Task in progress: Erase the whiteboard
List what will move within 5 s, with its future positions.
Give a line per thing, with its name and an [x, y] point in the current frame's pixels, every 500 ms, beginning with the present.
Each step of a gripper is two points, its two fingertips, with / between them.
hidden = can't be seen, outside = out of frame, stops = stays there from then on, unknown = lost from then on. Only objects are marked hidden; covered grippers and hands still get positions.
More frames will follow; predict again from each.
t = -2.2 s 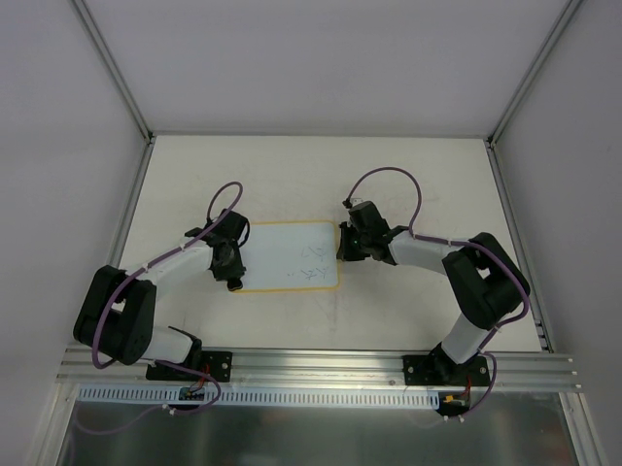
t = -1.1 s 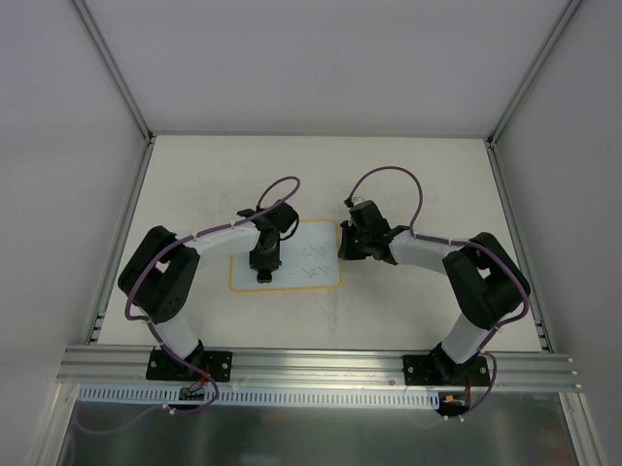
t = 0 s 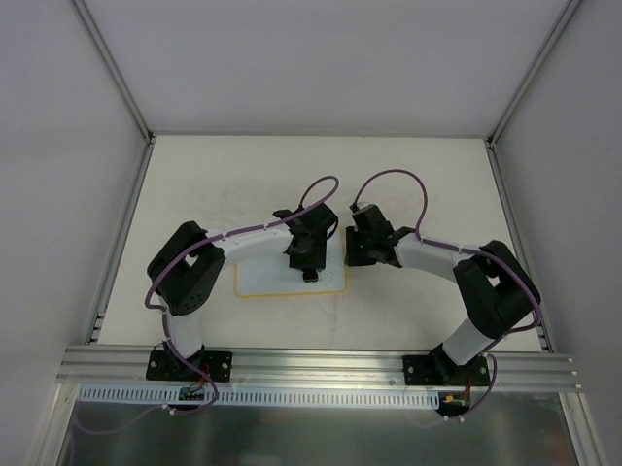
small black eraser: [310, 270] [310, 271] [310, 271] [312, 270] [306, 271] [301, 274] [326, 268] [324, 263] [340, 259] [321, 253] [321, 245]
robot's left gripper: [306, 268]/[319, 268] [253, 240]/[285, 232] [213, 266]/[239, 257] [227, 273]/[245, 266] [238, 272]/[240, 271] stops
robot's right gripper: [346, 260]/[353, 260] [337, 247]/[360, 243] [301, 262]/[322, 255] [308, 268]/[320, 264] [306, 267]/[313, 264] [294, 273]/[301, 270] [325, 267]/[332, 266] [327, 259]/[334, 257] [329, 257]/[336, 256] [328, 250]/[334, 248] [294, 251]/[300, 248]

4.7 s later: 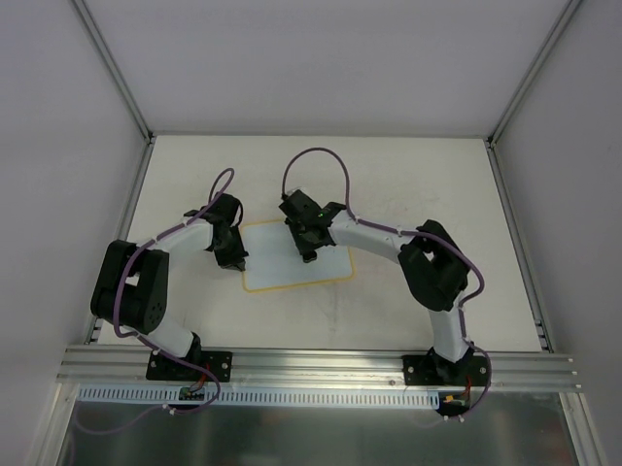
small black eraser: [306, 250] [328, 242] [336, 240] [315, 246] [311, 244] [331, 241] [319, 249] [330, 246] [328, 244] [363, 234] [395, 244]
robot's left gripper: [241, 268]/[242, 267] [240, 267]/[241, 267] [241, 267]/[241, 267] [240, 267]/[241, 267] [240, 267]/[241, 267] [241, 266]/[242, 266] [240, 267]/[241, 267] [240, 267]/[241, 266] [239, 269]/[239, 269] [239, 261]/[241, 260] [220, 245]/[242, 239]
robot's right gripper: [304, 248]/[310, 245] [303, 248]/[308, 245] [346, 233]/[352, 232] [307, 243]/[313, 241] [306, 240]/[312, 238] [338, 233]/[344, 232] [305, 253]/[310, 251] [340, 238]/[346, 237] [315, 242]/[320, 240] [359, 230]/[365, 229] [387, 243]/[408, 247]

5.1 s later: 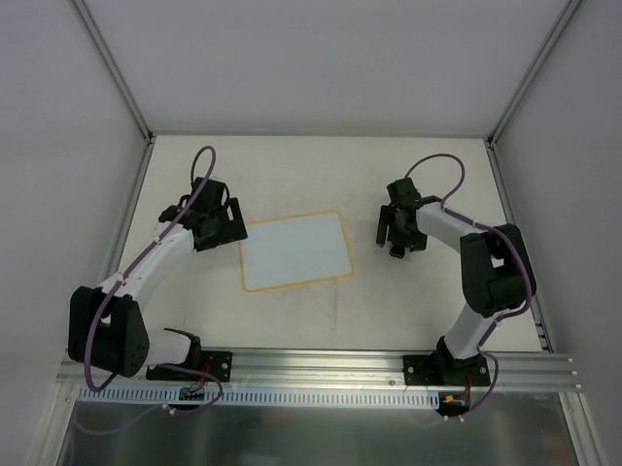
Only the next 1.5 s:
robot's left gripper: [215, 244]/[243, 236] [178, 203]/[217, 194] [113, 174]/[162, 161] [95, 172]/[147, 158]
robot's right gripper: [384, 244]/[410, 248] [424, 188]/[459, 198] [495, 166]/[544, 179] [492, 167]/[541, 177]

